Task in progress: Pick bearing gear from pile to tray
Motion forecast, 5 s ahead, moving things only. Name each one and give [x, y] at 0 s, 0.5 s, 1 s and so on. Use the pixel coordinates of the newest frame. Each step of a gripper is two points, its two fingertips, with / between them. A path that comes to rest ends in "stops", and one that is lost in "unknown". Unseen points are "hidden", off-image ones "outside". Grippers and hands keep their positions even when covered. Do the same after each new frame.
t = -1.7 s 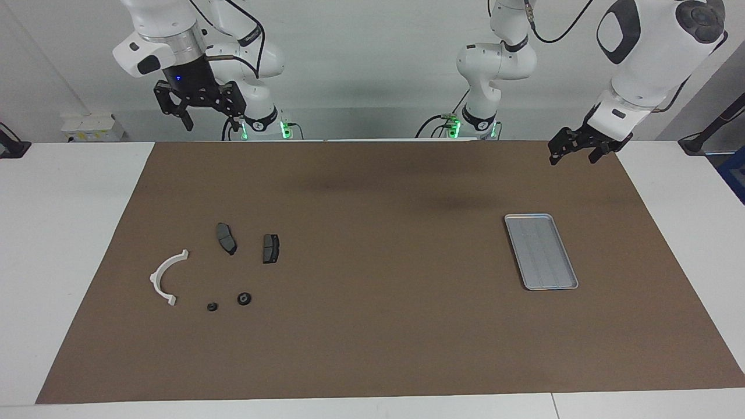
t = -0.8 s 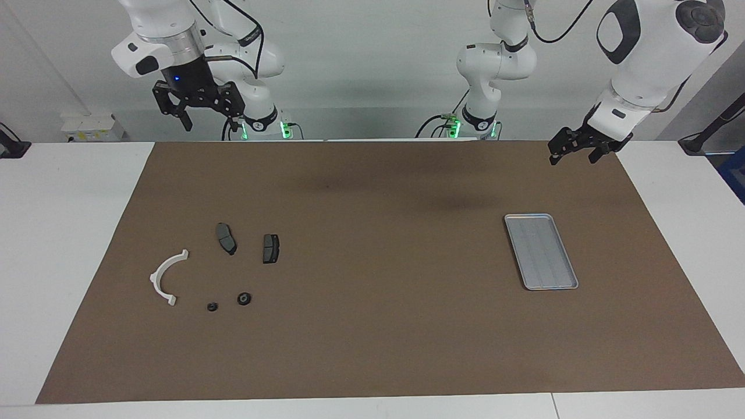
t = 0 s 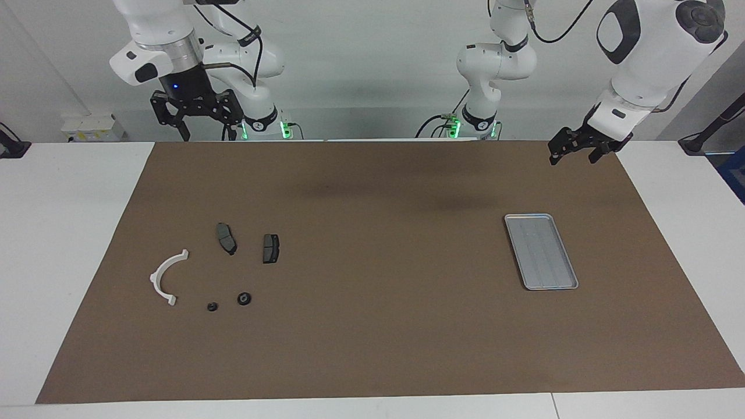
larger black bearing gear: [243, 299] [243, 299] [243, 299] [243, 299] [243, 299] [242, 299] [237, 295] [253, 274] [318, 246] [388, 233] [399, 248]
robot's right gripper: [189, 138]/[232, 138] [191, 211]/[232, 212] [209, 281]/[244, 282] [226, 294]/[257, 302] [228, 292]/[256, 302] [236, 295]/[249, 300] [235, 293]/[246, 297] [236, 267]/[248, 271] [324, 230]/[336, 237] [386, 228]/[396, 235] [395, 244]/[404, 252]

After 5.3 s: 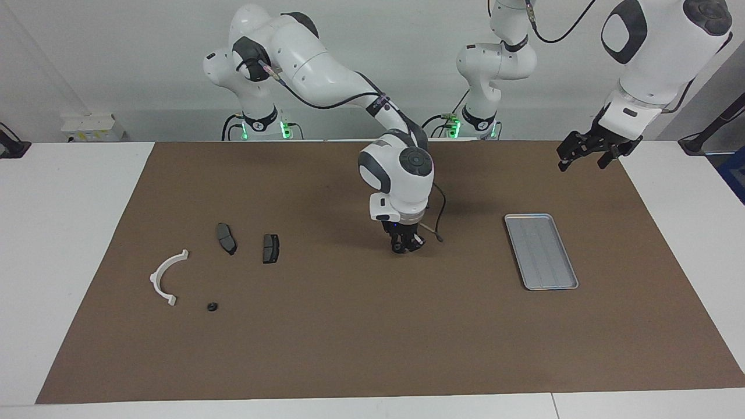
larger black bearing gear: [398, 249] [397, 249] [397, 249] [397, 249] [397, 249] [397, 249] [397, 249] [399, 250] [439, 242] [562, 222] [548, 223]
smaller black bearing gear: [212, 307] [212, 307] [212, 307] [212, 307] [212, 307] [212, 307] [212, 307] [214, 310] [228, 294] [294, 240] [374, 221]
robot's left gripper: [564, 168]/[601, 165] [563, 167]/[598, 164] [473, 177]/[508, 171] [387, 234]/[418, 227] [382, 248]/[412, 240] [381, 247]/[410, 240] [383, 249]/[411, 242] [392, 251]/[403, 248] [429, 243]/[441, 241] [560, 218]/[573, 218] [543, 223]/[554, 224]
robot's right gripper: [395, 244]/[404, 251] [377, 236]/[399, 256] [282, 244]/[312, 263] [190, 279]/[221, 293] [195, 295]/[225, 308] [195, 304]/[223, 315] [202, 306]/[221, 314] [210, 309]/[218, 312] [211, 295]/[219, 299] [285, 236]/[293, 240] [375, 216]/[382, 220]

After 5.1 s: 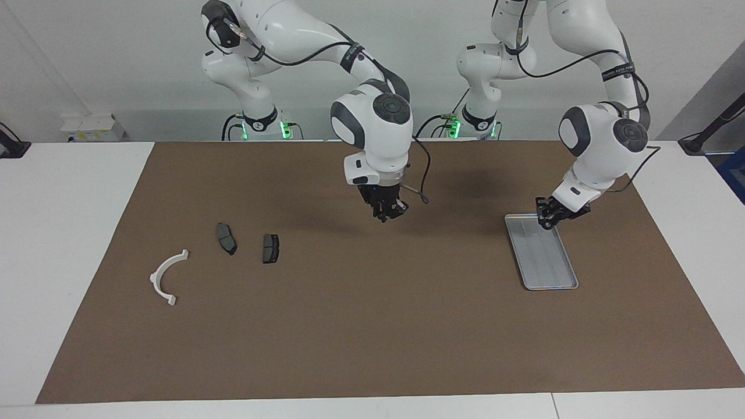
larger black bearing gear: [546, 223] [539, 225] [535, 228] stops
smaller black bearing gear: [383, 219] [398, 239] stops
robot's left gripper: [541, 222]/[552, 223] [535, 224]/[546, 224] [530, 228]/[541, 229] [527, 229]/[538, 230] [506, 228]/[534, 227] [398, 208]/[428, 203] [386, 223]/[415, 217] [381, 236]/[410, 230] [383, 240]/[411, 234] [384, 241]/[410, 236] [386, 242]/[407, 238]
robot's right gripper: [379, 217]/[385, 221] [394, 236]/[400, 241] [391, 238]/[399, 244] [360, 246]/[383, 265] [285, 251]/[319, 262] [204, 253]/[244, 257] [202, 250]/[243, 253] [185, 222]/[228, 221] [169, 167]/[214, 165] [169, 149]/[213, 147] [170, 149]/[214, 148]

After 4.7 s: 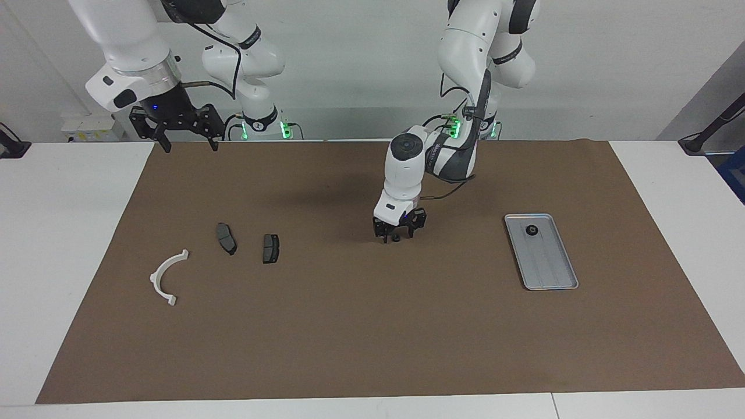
smaller black bearing gear: [396, 239] [400, 239] [476, 238] [541, 239] [562, 246] [549, 255] [542, 260] stops
robot's left gripper: [385, 242]/[408, 236] [392, 242]/[401, 240] [443, 246]/[451, 244] [569, 234]/[578, 233] [556, 250]/[565, 250] [549, 259]/[557, 258] [540, 263]/[548, 262] [530, 260]/[555, 259] [554, 241]/[587, 238] [572, 142]/[606, 139] [552, 147]/[586, 145]

